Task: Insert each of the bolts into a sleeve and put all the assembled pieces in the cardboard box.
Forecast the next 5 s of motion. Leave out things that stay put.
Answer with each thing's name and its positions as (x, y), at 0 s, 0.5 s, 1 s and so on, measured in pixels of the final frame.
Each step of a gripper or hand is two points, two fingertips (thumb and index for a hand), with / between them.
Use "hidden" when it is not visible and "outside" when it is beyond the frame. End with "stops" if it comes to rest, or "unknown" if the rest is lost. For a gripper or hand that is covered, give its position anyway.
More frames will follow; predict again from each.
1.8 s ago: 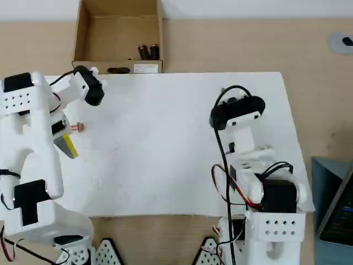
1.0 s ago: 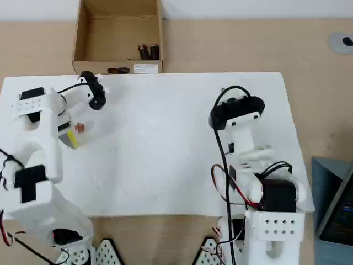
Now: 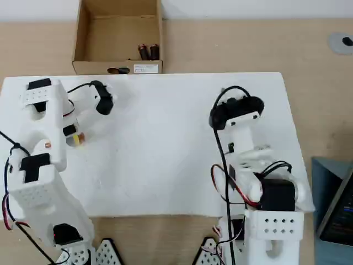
copper bolt: (65, 141) (61, 121) hidden hidden hidden (108, 139) (128, 145) (135, 150) (137, 148) (144, 154) (151, 164)
left gripper: (78, 144)/(73, 134) (77, 114)/(72, 108) (82, 97)/(75, 92) (87, 108)/(79, 106) (91, 118)/(83, 120) (103, 126)/(94, 131) (124, 132)/(114, 137) (131, 136)/(121, 140) (135, 133)/(123, 138) (141, 141)/(130, 144) (149, 154)/(138, 155)
right gripper: (234, 148)/(245, 146) (234, 148)/(245, 146) (237, 146)/(249, 143) (213, 156)/(225, 151) (190, 166)/(201, 159) (170, 175)/(180, 167) (163, 180)/(172, 171) (162, 180)/(172, 171) (162, 180)/(172, 171) (161, 180)/(170, 171) (158, 180)/(168, 171)

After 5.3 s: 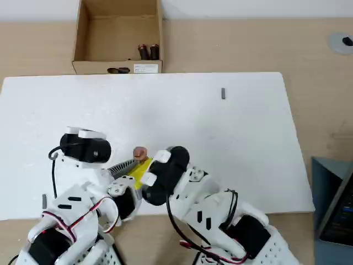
copper bolt: (154, 167) (154, 173) (164, 170) (186, 151) (189, 147) hidden hidden hidden hidden hidden hidden
left gripper: (153, 158)/(141, 159) (152, 152)/(131, 151) (124, 137)/(103, 137) (84, 143)/(79, 143) (90, 162)/(85, 162) (94, 168)/(89, 167) (95, 163)/(90, 162) (95, 158)/(90, 157) stops
right gripper: (156, 180)/(166, 171) (155, 182)/(165, 173) (160, 175)/(171, 166) (177, 153)/(191, 147) (171, 133)/(185, 127) (154, 99)/(166, 93) (144, 76)/(155, 70) (134, 53)/(143, 47) (132, 55)/(144, 33) (130, 52)/(144, 24) (129, 50)/(142, 28)

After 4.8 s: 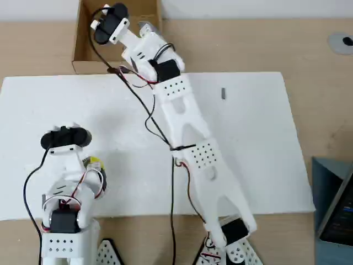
right gripper: (127, 51)/(140, 24) (131, 50)/(145, 34) (145, 51)/(156, 43) (163, 49)/(173, 43) (205, 65)/(214, 61) (227, 93)/(236, 90) (221, 124)/(229, 122) (217, 146)/(224, 143) (215, 157)/(222, 154) (213, 162)/(220, 160) (213, 165)/(220, 163)

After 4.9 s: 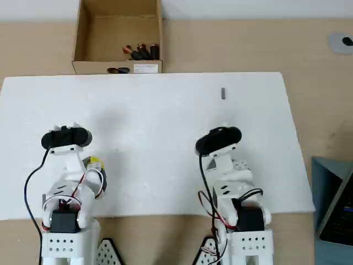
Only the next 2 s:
human hand: outside outside outside (351, 248)/(349, 227) (351, 243)/(347, 218)

